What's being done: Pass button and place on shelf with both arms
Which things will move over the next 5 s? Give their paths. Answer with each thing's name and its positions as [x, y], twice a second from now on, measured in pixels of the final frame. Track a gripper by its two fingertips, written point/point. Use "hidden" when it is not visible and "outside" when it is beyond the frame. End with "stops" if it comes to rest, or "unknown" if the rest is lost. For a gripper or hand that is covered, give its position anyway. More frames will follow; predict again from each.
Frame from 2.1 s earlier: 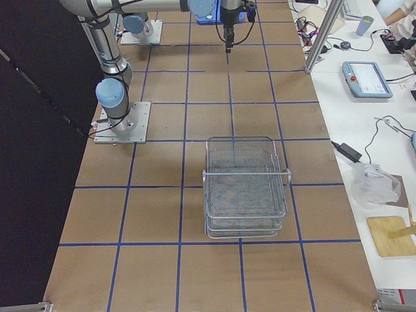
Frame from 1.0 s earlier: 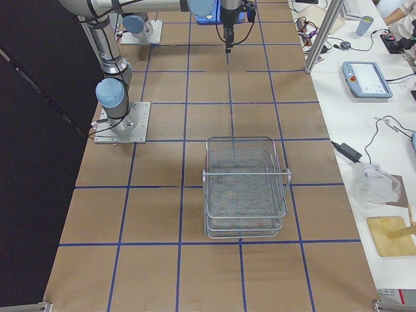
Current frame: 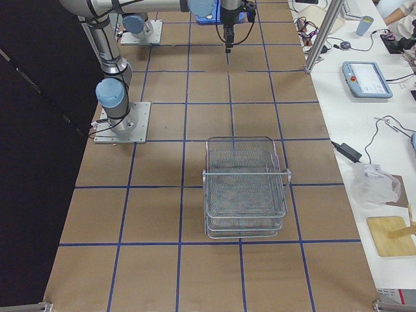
robot's left gripper: outside outside outside outside outside outside outside [219, 5]/[231, 5] [219, 9]/[231, 9] [219, 10]/[231, 10] [221, 11]/[228, 11]

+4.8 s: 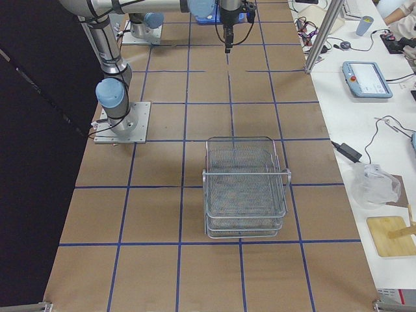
robot's left gripper: [220, 11]/[230, 11] [222, 12]/[227, 12] [222, 8]/[228, 8] [227, 1]/[233, 1] [232, 4]/[239, 4] [230, 14]/[237, 14] [224, 20]/[231, 20] [217, 23]/[225, 23] stops
robot's right gripper: [226, 39]/[227, 53] [226, 39]/[228, 53] [226, 39]/[228, 53] [226, 39]/[228, 53] [224, 33]/[228, 47] [220, 26]/[229, 40] [214, 22]/[229, 32] [208, 23]/[227, 28] stops

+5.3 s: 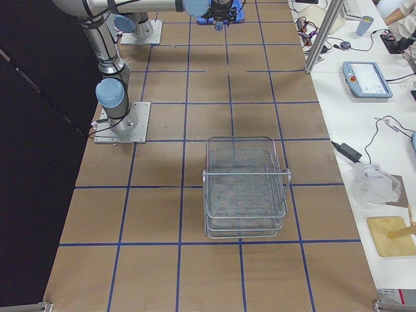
red-capped push button with blue base: [218, 25] [218, 25] [218, 24] [218, 23] [221, 28] [224, 34] [230, 51] [241, 96] [237, 126] [233, 155] [234, 155]
robot's left gripper: [216, 21]/[224, 22] [216, 21]/[224, 21] [215, 21]/[224, 21] [215, 21]/[223, 21] [213, 19]/[226, 19] [212, 16]/[229, 15] [221, 8]/[237, 7] outside outside outside outside
robot's right gripper: [209, 23]/[227, 26] [209, 23]/[227, 26] [213, 24]/[225, 26] [215, 24]/[224, 24] [215, 23]/[223, 24] [216, 25]/[224, 26] [226, 48]/[234, 49] [238, 96]/[247, 97] [234, 139]/[244, 139] [229, 152]/[239, 152] [227, 133]/[250, 135]

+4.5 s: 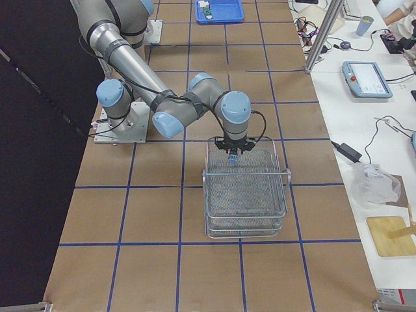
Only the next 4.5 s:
robot's right gripper: [229, 152]/[239, 152] [227, 131]/[250, 133] [228, 77]/[248, 84] [225, 49]/[240, 58] [221, 36]/[228, 50] [218, 37]/[220, 51] [222, 41]/[221, 54] [227, 40]/[226, 53] stops

